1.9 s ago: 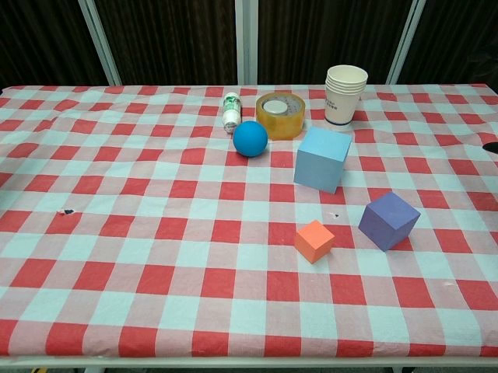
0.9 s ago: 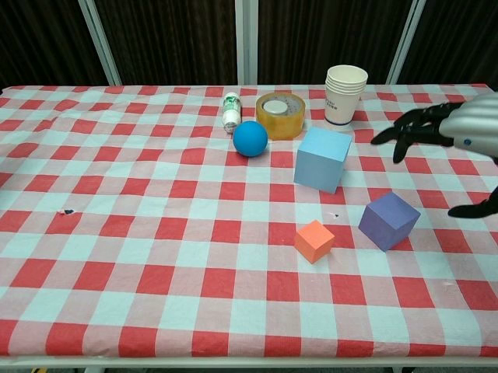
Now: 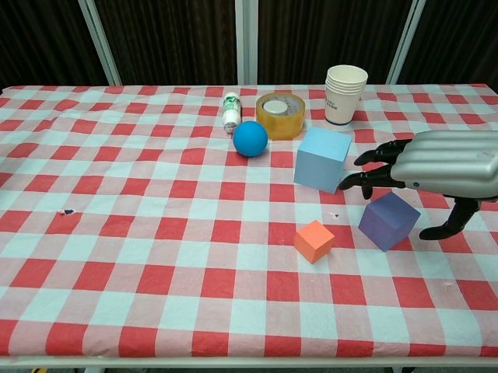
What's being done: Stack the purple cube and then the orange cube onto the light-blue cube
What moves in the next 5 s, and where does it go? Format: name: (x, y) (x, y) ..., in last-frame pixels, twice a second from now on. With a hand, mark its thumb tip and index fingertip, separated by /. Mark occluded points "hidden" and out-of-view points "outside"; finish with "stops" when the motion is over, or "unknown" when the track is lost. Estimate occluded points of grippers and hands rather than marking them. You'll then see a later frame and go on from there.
purple cube: (389, 221) (388, 221) (395, 192) (384, 128) (359, 113) (344, 122) (340, 123) (335, 124) (333, 127) stops
silver and black robot hand: (421, 235)/(340, 187) (406, 226)/(335, 183) (414, 200)/(344, 152) (404, 132)/(332, 97) (380, 114)/(309, 91) (364, 123)/(294, 102) (359, 123)/(289, 104) (353, 124)/(285, 106) (351, 127)/(283, 110) (350, 127)/(281, 110) (351, 117)/(272, 86)

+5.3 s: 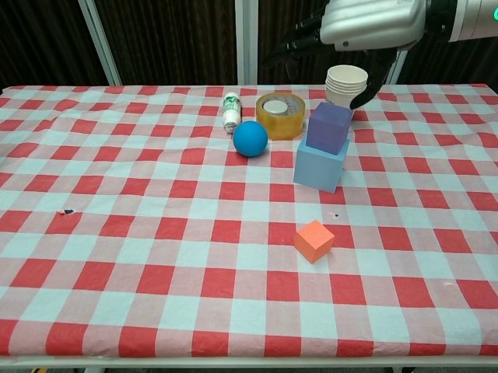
orange cube: (314, 241) (314, 241) (314, 241) (314, 241) (314, 241) (314, 241) (314, 241) (301, 216) (292, 131) (314, 71) (337, 79)
silver and black robot hand: (352, 106)/(263, 62) (337, 121)/(239, 64) (340, 191)/(246, 143) (343, 232)/(257, 192) (340, 245)/(257, 207) (335, 251)/(255, 215) (325, 250)/(252, 218) (310, 225)/(239, 191) (303, 139)/(228, 99) (327, 79)/(247, 49) (351, 86)/(275, 61)

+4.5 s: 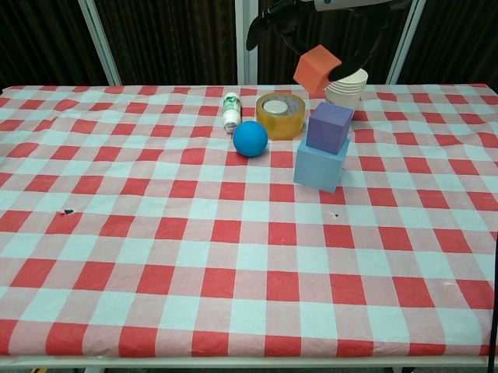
orange cube: (317, 69) (339, 80) (343, 87) (333, 86) (336, 88) (340, 97) (335, 100) stops
silver and black robot hand: (330, 78)/(249, 49) (353, 87)/(276, 62) (356, 92)/(282, 70) (346, 89)/(273, 72) (348, 90)/(275, 79) (352, 98)/(280, 88) (348, 101)/(277, 92) (351, 100)/(265, 80) (354, 60)/(266, 25) (423, 17)/(362, 0) outside

